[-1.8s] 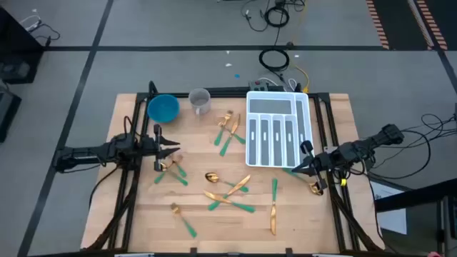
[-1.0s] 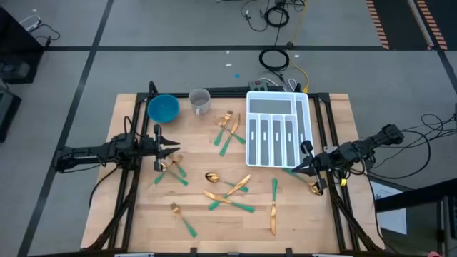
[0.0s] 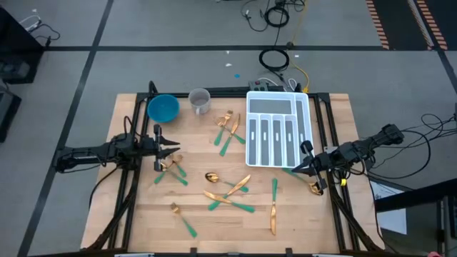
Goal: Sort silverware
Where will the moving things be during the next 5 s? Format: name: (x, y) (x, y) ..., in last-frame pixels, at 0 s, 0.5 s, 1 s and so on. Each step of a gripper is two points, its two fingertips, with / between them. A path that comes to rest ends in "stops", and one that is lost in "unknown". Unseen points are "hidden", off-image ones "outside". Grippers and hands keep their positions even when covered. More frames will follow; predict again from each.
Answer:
gold spoon with green handle: (303, 181) (303, 181) (303, 181) (303, 181) (303, 181) (303, 181) (303, 181) (304, 181) (307, 180) (291, 187) (281, 156)
robot's left gripper: (181, 145)/(181, 149) (181, 145)/(181, 149) (179, 143)/(179, 147) (168, 132)/(168, 137) (169, 134)/(168, 139) (194, 144)/(194, 149) (194, 151)/(193, 156) stops
robot's right gripper: (292, 171)/(292, 171) (293, 166)/(293, 166) (296, 164)/(296, 164) (304, 149)/(304, 149) (293, 145)/(295, 135) (302, 168)/(306, 159) (306, 181)/(311, 174) (304, 184)/(309, 177) (310, 184)/(311, 183) (296, 195)/(296, 195) (277, 155)/(277, 155)

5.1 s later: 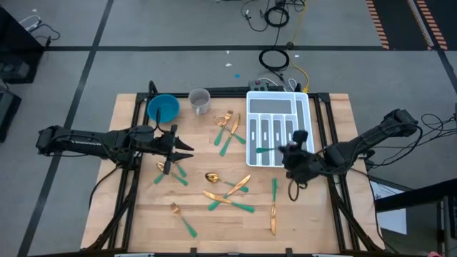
gold spoon with green handle: (280, 148) (277, 140) (274, 134) (269, 136) (267, 137) (268, 138) (266, 142) stops
robot's left gripper: (194, 150)/(193, 156) (194, 148)/(194, 154) (194, 148)/(193, 153) (193, 145)/(193, 151) (202, 132)/(203, 138) (206, 136)/(207, 142) (206, 137)/(207, 142) (206, 137)/(207, 142) (208, 138)/(209, 143) (206, 150)/(205, 155) (207, 152)/(206, 157)
robot's right gripper: (279, 148)/(279, 148) (280, 131)/(280, 131) (275, 127)/(275, 127) (273, 130)/(273, 130) (261, 133)/(261, 133) (268, 132)/(268, 132) (268, 135)/(268, 135) (267, 135)/(263, 135) (259, 128)/(257, 123) (286, 172)/(285, 166) (244, 176)/(242, 170)

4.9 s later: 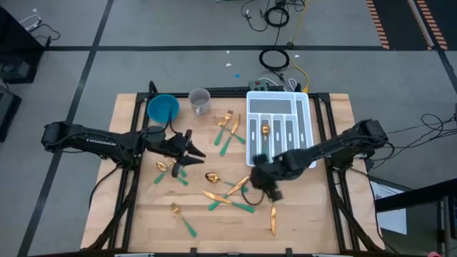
gold knife with green handle: (230, 136) (230, 136) (230, 136) (230, 136) (230, 136) (230, 135) (233, 133) (249, 125) (278, 121) (299, 124) (296, 127)
robot's left gripper: (206, 156)/(205, 161) (204, 140)/(205, 145) (199, 137)/(201, 141) (196, 136)/(198, 140) stops
robot's right gripper: (257, 186)/(255, 180) (234, 134)/(234, 128) (237, 134)/(233, 129) (230, 137)/(226, 133) (230, 142)/(226, 138) (230, 140)/(229, 139) (228, 136)/(228, 136) (234, 128)/(234, 128) (271, 126)/(271, 126) (298, 133)/(298, 133) (295, 136)/(295, 136)

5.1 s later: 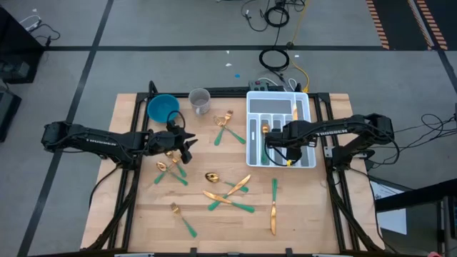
gold knife with green handle: (294, 128) (291, 132) (290, 137) (289, 142) stops
robot's right gripper: (293, 136)/(293, 136) (291, 140)/(291, 140) (290, 147)/(290, 147) (289, 150)/(289, 150) (290, 151)/(285, 149) (278, 133)/(275, 127) (239, 106)/(241, 99) (230, 123)/(226, 119) (225, 121)/(221, 118) (229, 117)/(224, 114) (230, 118)/(225, 116)

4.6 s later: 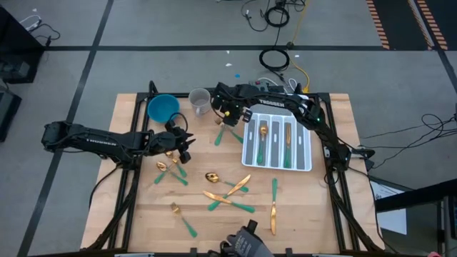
gold fork with green handle: (223, 128) (223, 127) (223, 127) (223, 126) (238, 128) (248, 136) (248, 139) stops
robot's right gripper: (229, 116)/(225, 114) (230, 119)/(225, 117) (227, 116)/(227, 115) (226, 112)/(226, 112) (243, 111)/(243, 111) (249, 120)/(249, 120) (253, 118)/(253, 118) (249, 124)/(249, 124) (249, 129)/(249, 129) stops

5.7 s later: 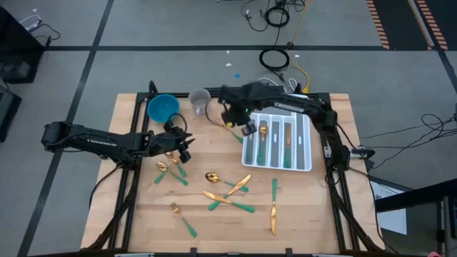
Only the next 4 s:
robot's right gripper: (237, 120)/(235, 117) (230, 115)/(233, 108) (227, 127)/(230, 118) (226, 123)/(231, 115) (233, 129)/(236, 120) (229, 131)/(233, 122) (226, 129)/(229, 120) (224, 121)/(227, 112) (228, 129)/(230, 119)

